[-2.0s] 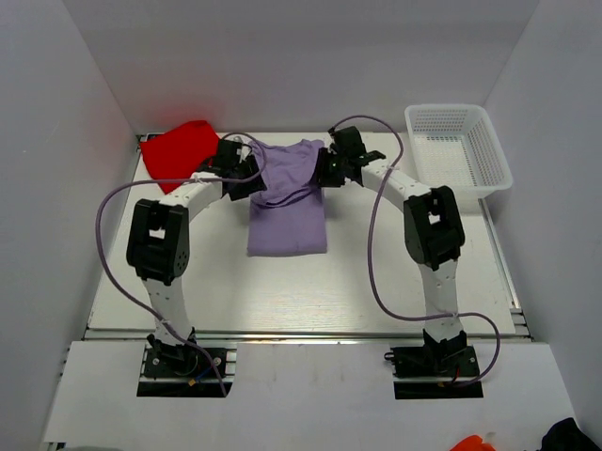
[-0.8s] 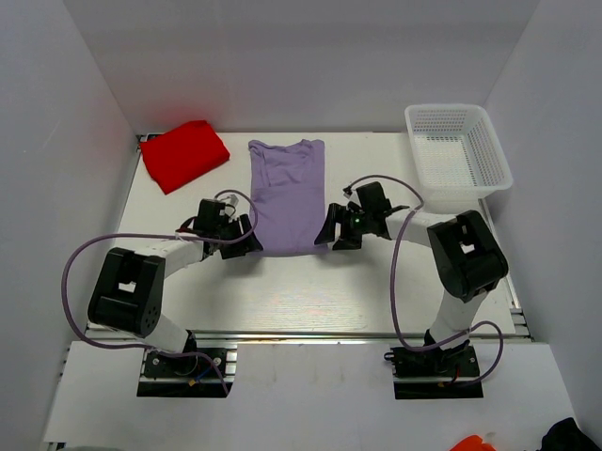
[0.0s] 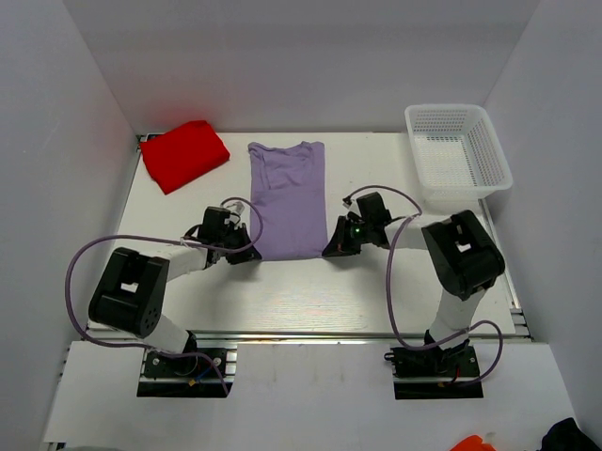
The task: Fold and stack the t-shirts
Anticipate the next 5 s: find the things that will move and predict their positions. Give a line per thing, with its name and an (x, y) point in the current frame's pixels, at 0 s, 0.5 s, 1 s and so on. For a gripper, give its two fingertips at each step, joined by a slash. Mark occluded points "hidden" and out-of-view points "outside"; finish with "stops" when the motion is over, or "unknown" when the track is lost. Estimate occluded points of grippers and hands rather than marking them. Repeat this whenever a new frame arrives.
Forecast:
purple t-shirt: (288, 202) (297, 231) (299, 229) (300, 228) (301, 226) (301, 223) stops
robot's left gripper: (260, 257)/(260, 257) (260, 275)/(260, 275) (261, 251)/(261, 251) (263, 220)/(263, 220) (264, 203)/(264, 203) (264, 197)/(264, 197) (246, 190)/(267, 180) (245, 219)/(267, 212) (248, 222)/(271, 216) (250, 222)/(273, 217) (266, 218)/(275, 218)
robot's right gripper: (323, 254)/(323, 254) (338, 280)/(338, 280) (347, 252)/(347, 252) (346, 221)/(346, 221) (346, 203)/(346, 203) (341, 195)/(341, 195) (326, 182)/(347, 185) (325, 199)/(344, 201) (308, 211)/(322, 211) (317, 232)/(330, 237) (321, 214)/(333, 213)

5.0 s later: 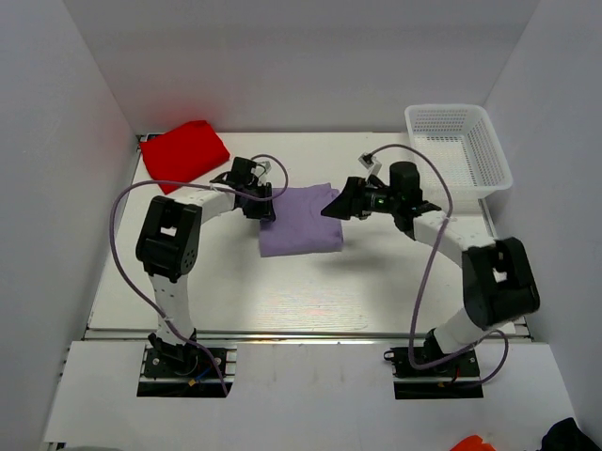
purple t-shirt: (300, 221) (293, 218) (265, 189) (237, 160) (211, 133) (195, 134) (191, 143) (184, 149) (180, 152) stops
robot's left gripper: (267, 218)/(275, 218) (265, 213)/(265, 213) (256, 142)/(256, 142) (222, 133)/(222, 133) (195, 113)/(195, 113) (169, 121)/(169, 121) (160, 138)/(160, 138) (147, 151)/(147, 151) (133, 177)/(150, 156) (139, 152)/(158, 133) (150, 162)/(169, 146)
robot's right gripper: (321, 211)/(334, 210) (341, 223)/(359, 221) (363, 222)/(388, 220) (373, 225)/(400, 225) (372, 226)/(399, 227) (367, 224)/(394, 224) (364, 224)/(390, 225) (362, 224)/(388, 224) (360, 225)/(385, 225) (358, 226)/(383, 226) (357, 228)/(381, 229)

